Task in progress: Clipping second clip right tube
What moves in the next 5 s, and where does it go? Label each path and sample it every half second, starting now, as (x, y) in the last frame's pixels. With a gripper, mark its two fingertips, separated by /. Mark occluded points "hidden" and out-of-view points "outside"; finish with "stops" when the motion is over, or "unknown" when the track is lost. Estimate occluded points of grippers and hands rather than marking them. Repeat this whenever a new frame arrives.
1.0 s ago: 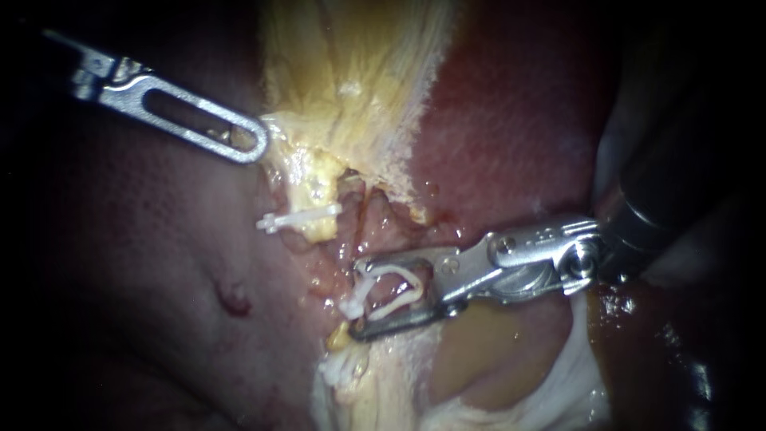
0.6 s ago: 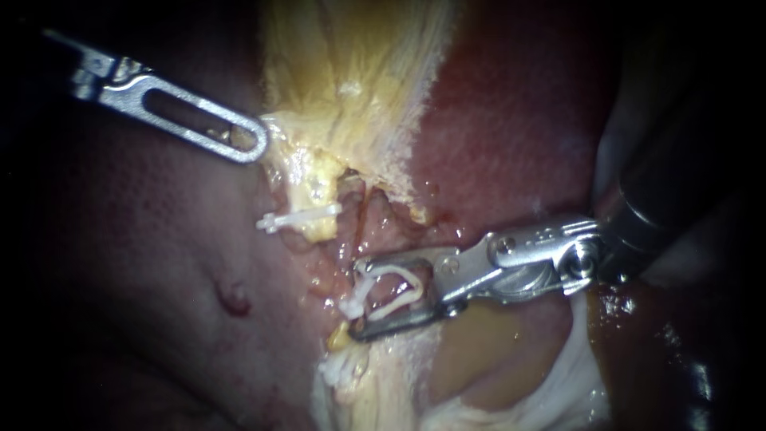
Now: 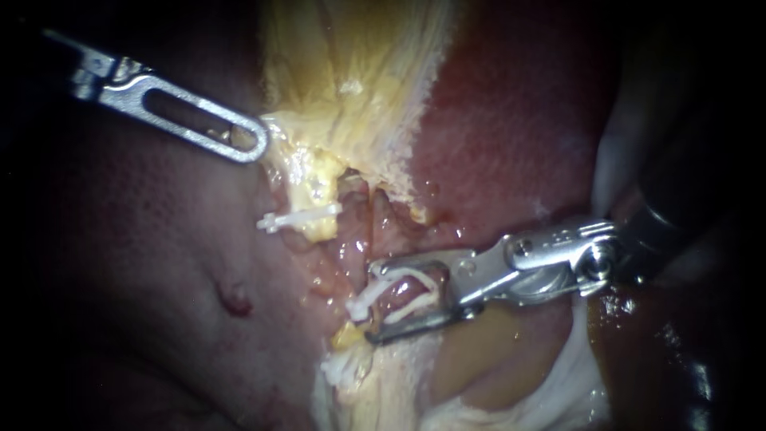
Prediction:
white surgical clip: (409, 296) (421, 294) (433, 292) (435, 282) (431, 274) (411, 274) (392, 279) (384, 293) (385, 311) (390, 307) (387, 301)
white locked surgical clip: (370, 298) (377, 298) (384, 298) (388, 298) (388, 298) (388, 297) (386, 298) (381, 307) (382, 321) stops
thin reddish tube: (369, 241) (373, 243) (377, 245) (379, 247) (379, 247) (380, 247) (381, 247) (378, 249) (377, 254) (381, 254) (385, 253)
right gripper: (371, 268)/(369, 338) (381, 267)/(381, 337) (391, 265)/(393, 337) (394, 258)/(395, 326) (390, 251)/(392, 316) (373, 253)/(367, 316) (353, 260)/(353, 322) (344, 275)/(350, 337) (339, 295)/(351, 357) (342, 296)/(353, 346) (341, 307)/(346, 330)

